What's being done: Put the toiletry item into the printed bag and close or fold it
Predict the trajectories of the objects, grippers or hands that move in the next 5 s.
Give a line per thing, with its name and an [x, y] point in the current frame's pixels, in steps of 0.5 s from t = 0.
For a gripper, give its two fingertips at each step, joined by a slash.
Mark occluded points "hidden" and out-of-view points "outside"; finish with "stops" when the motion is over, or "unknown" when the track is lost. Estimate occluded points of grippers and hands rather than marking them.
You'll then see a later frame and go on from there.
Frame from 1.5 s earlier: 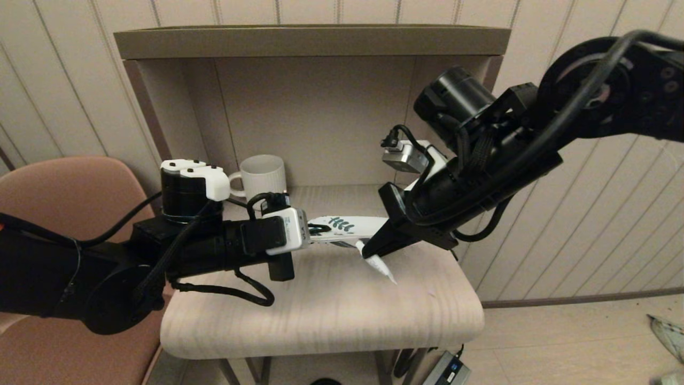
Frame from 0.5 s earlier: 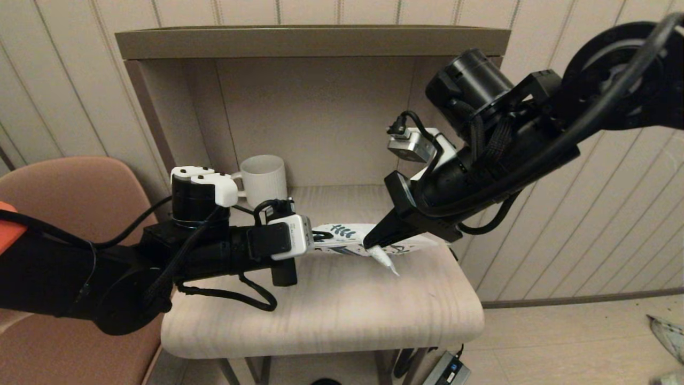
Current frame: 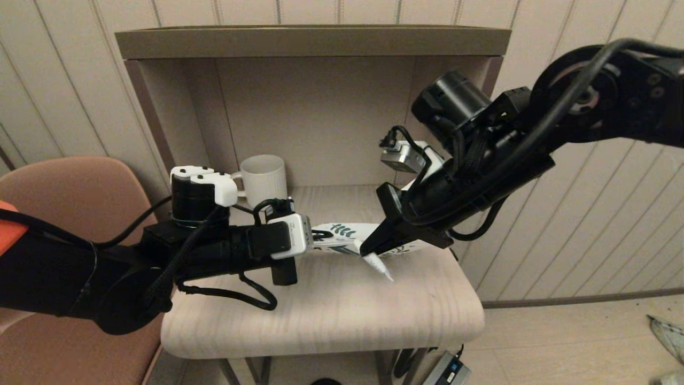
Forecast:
white zip bag with horse print: [376, 238] [376, 239] [376, 239] [376, 240] [378, 242] [385, 251] [386, 258] [387, 262] [387, 259] [387, 257] [393, 259]
robot's left gripper: [333, 233]/[333, 235] [333, 235]/[333, 236] [333, 236]/[333, 237] [333, 235]/[333, 236] [334, 236]/[334, 237] [346, 249]/[346, 251] [356, 259]/[356, 261] [356, 264]/[356, 266] [358, 253]/[358, 255] stops
robot's right gripper: [364, 256]/[367, 256] [362, 257]/[365, 257] [370, 250]/[372, 251] [367, 256]/[369, 256] [364, 257]/[366, 258] [361, 260]/[364, 261] [362, 259]/[364, 260] [367, 255]/[369, 256] [368, 259]/[370, 260] [369, 256]/[371, 257] [376, 247]/[378, 247]

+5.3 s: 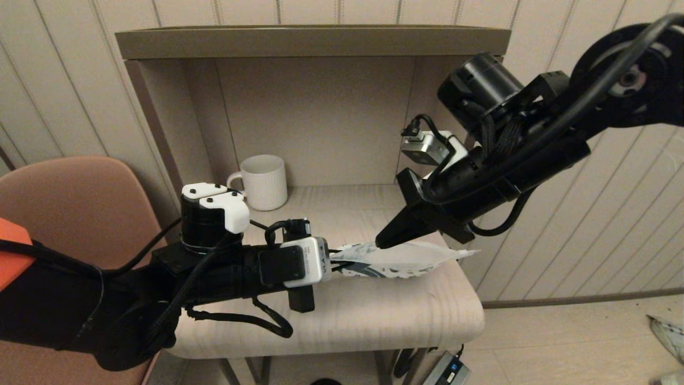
white zip bag with horse print: [394, 259] [390, 254] [369, 202] [369, 217] [374, 218] [371, 203] [373, 204] [374, 205] [380, 218] [385, 232] [386, 238]
robot's left gripper: [356, 254]/[356, 256] [349, 243]/[349, 245] [329, 197]/[330, 198] [333, 208]/[334, 209] [334, 211]/[335, 212] [326, 199]/[327, 200] [328, 200]/[328, 201] [328, 200]/[328, 200] [329, 203]/[329, 204] [334, 222]/[334, 222] [337, 227]/[337, 228]
robot's right gripper: [379, 247]/[381, 247] [385, 244]/[387, 245] [423, 246]/[424, 246] [443, 212]/[444, 212] [479, 212]/[480, 212] [504, 213]/[505, 210] [490, 209]/[490, 209] [484, 217]/[484, 216] [480, 226]/[480, 213] [476, 236]/[472, 213] [472, 270]/[459, 234]

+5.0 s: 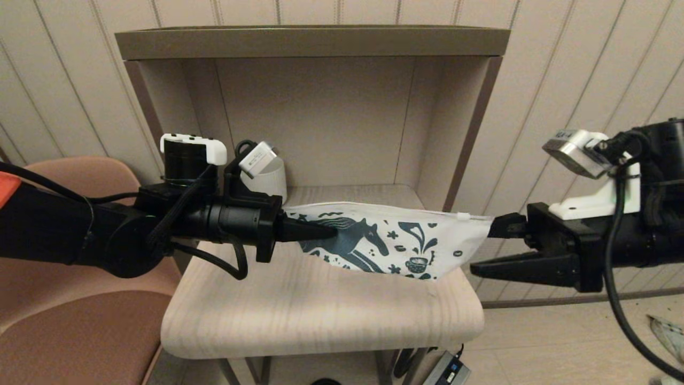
white zip bag with horse print: [386, 238] [389, 245] [390, 248] [393, 251] [393, 251] [392, 252] [393, 251] [390, 255] [387, 260] [357, 280] [338, 274]
robot's left gripper: [337, 227]/[337, 228] [338, 232]/[338, 233] [339, 235]/[340, 236] [341, 236]/[341, 237] [340, 237]/[341, 238] [341, 238]/[341, 239] [341, 238]/[342, 239] [341, 227]/[347, 245] [330, 202]/[338, 227] [344, 192]/[358, 222] [352, 194]/[369, 228]
robot's right gripper: [472, 270]/[459, 234] [460, 283]/[447, 238] [451, 281]/[440, 233] [438, 290]/[431, 241] [440, 281]/[435, 239] [437, 260]/[437, 258] [436, 261]/[436, 259] [435, 262]/[435, 260] [433, 266]/[432, 265] [405, 289]/[405, 287] [380, 275]/[380, 273]

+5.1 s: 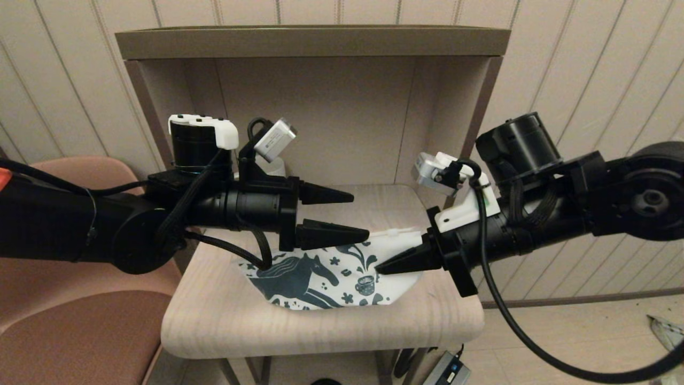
white zip bag with horse print: [333, 271] [330, 261] [327, 259] [325, 259] [322, 256] [320, 254] [317, 252] [317, 251] [316, 249] stops
robot's left gripper: [353, 194]/[369, 229] [356, 173]/[373, 208] [357, 176]/[373, 212] [358, 172]/[373, 208] [353, 176]/[368, 210] [358, 176]/[374, 210] [358, 183]/[374, 217] [359, 182]/[374, 216] [360, 184]/[376, 217] [361, 182]/[377, 216] [365, 190]/[372, 206]
robot's right gripper: [379, 271]/[379, 269] [376, 261]/[376, 259] [373, 257]/[373, 255] [371, 258]/[371, 256] [367, 256]/[367, 254] [364, 257]/[364, 255] [363, 252]/[363, 251] [362, 251]/[362, 249] stops

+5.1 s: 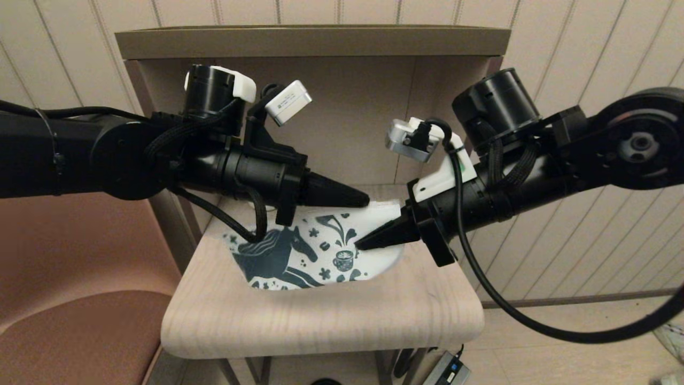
robot's left gripper: [367, 195]/[370, 200] [368, 200]/[369, 200] [369, 201]/[369, 202] [369, 200]/[369, 201] [367, 191]/[372, 201] [364, 187]/[375, 209] [363, 188]/[376, 216] [365, 191]/[374, 210] [369, 201]/[370, 202] [367, 207]/[367, 208] [364, 205]/[365, 207]

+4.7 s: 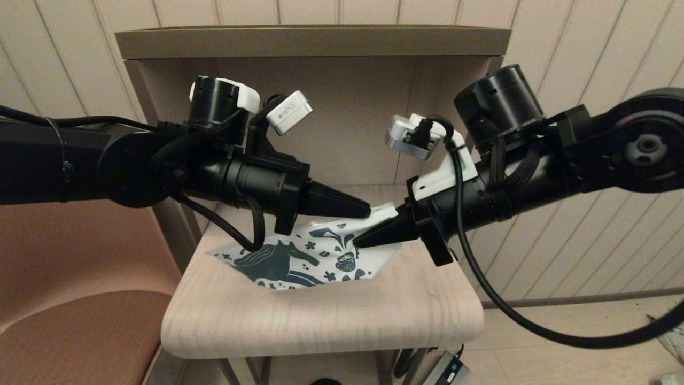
white zip bag with horse print: [316, 251] [328, 249] [333, 246] [333, 244] [335, 243] [338, 242] [342, 235] [345, 231] [349, 229] [361, 223] [372, 222]
robot's left gripper: [366, 207]/[366, 208] [362, 204]/[363, 205] [361, 203]/[362, 204] [362, 198]/[363, 199] [366, 205]/[366, 206] [365, 208]/[366, 210] [363, 211]/[363, 212] [363, 214]/[363, 215] [357, 215]/[358, 216] [353, 218]/[354, 219] [348, 219]/[349, 220]
robot's right gripper: [359, 242]/[359, 241] [365, 238]/[365, 236] [365, 238]/[365, 236] [362, 241]/[363, 239] [362, 237]/[362, 236] [365, 234]/[366, 232] [371, 227]/[372, 226] [373, 223]/[374, 222] [378, 218]/[378, 217] [384, 211]/[384, 210] [388, 206]/[388, 204]

